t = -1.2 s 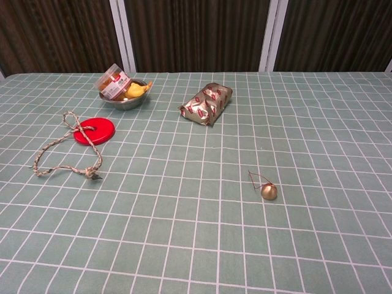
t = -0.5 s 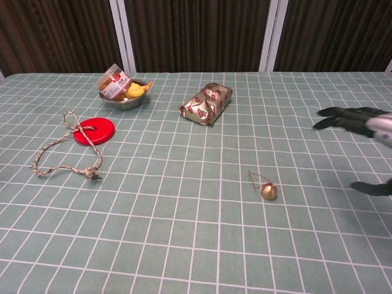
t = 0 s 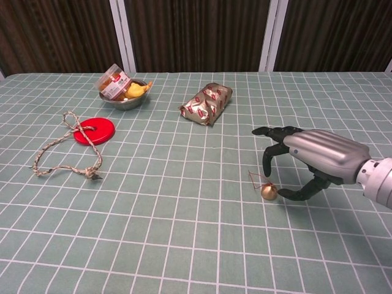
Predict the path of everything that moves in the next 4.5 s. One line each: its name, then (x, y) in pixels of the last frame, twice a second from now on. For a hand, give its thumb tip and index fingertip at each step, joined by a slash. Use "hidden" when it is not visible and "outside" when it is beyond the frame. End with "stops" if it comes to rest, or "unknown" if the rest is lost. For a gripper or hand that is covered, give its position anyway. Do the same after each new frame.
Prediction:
small brass bell with red string: (269, 192) (269, 192) (269, 191) (269, 188) (274, 172) (283, 162) (274, 171) (262, 185) (263, 192) (263, 192)
five-fingered robot hand: (278, 192)/(268, 176) (273, 186)/(269, 179) (269, 184)/(268, 181) (269, 182)/(269, 179) (272, 167)/(273, 164) (278, 157)/(279, 154) (270, 165)/(271, 162) (261, 179)/(261, 176) (285, 178)/(274, 164) (381, 138)/(355, 81)

